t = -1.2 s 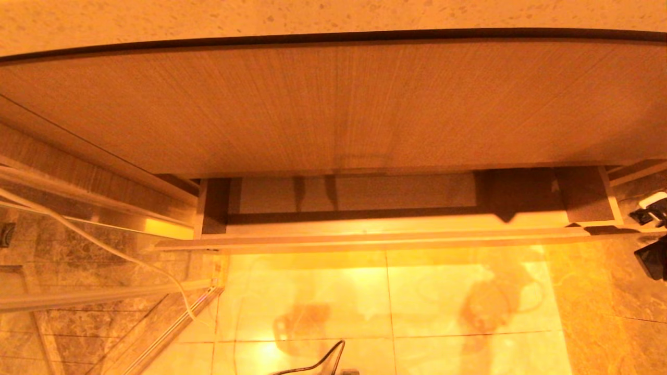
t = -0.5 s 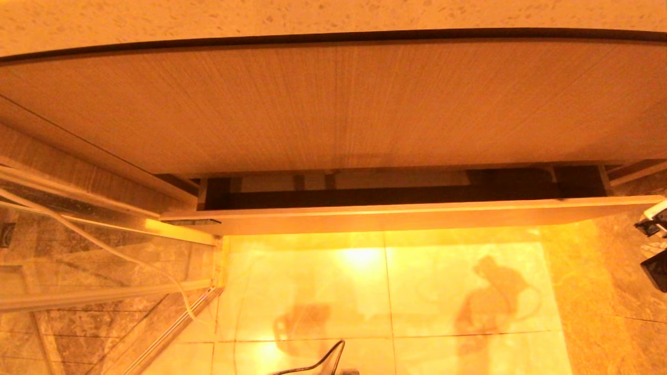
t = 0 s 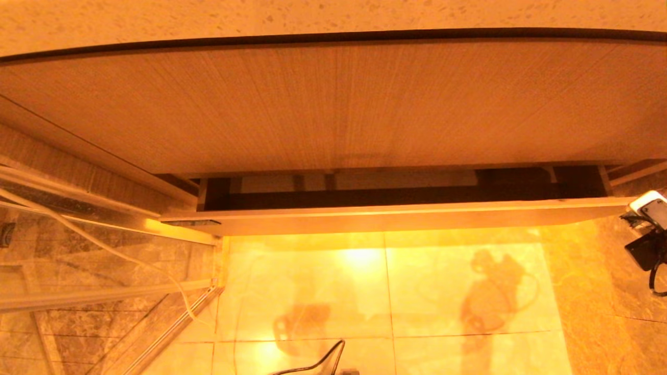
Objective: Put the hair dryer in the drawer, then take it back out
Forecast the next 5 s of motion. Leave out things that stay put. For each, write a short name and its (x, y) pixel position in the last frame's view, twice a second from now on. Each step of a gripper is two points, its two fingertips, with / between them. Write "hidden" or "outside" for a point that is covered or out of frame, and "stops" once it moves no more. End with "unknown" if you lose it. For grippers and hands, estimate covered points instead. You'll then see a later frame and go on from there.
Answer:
wooden drawer: (402, 199) (402, 202) (402, 195) (402, 189) stops
robot's right gripper: (635, 216)/(636, 215) (627, 210)/(629, 209) (636, 186)/(637, 185) (639, 184)/(640, 183) (638, 191)/(639, 191) (630, 195)/(632, 194) (625, 183)/(627, 182) (608, 170)/(609, 169) (598, 172)/(600, 172) (597, 206)/(598, 206) (608, 241)/(609, 240)

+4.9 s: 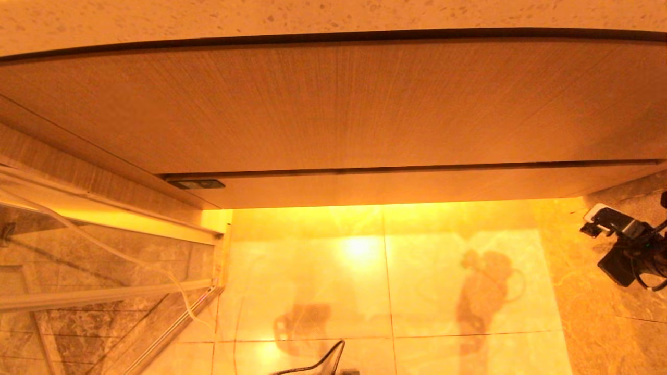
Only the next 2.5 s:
robot's right gripper: (599, 242)/(600, 241) (656, 251)/(658, 250) outside outside outside outside

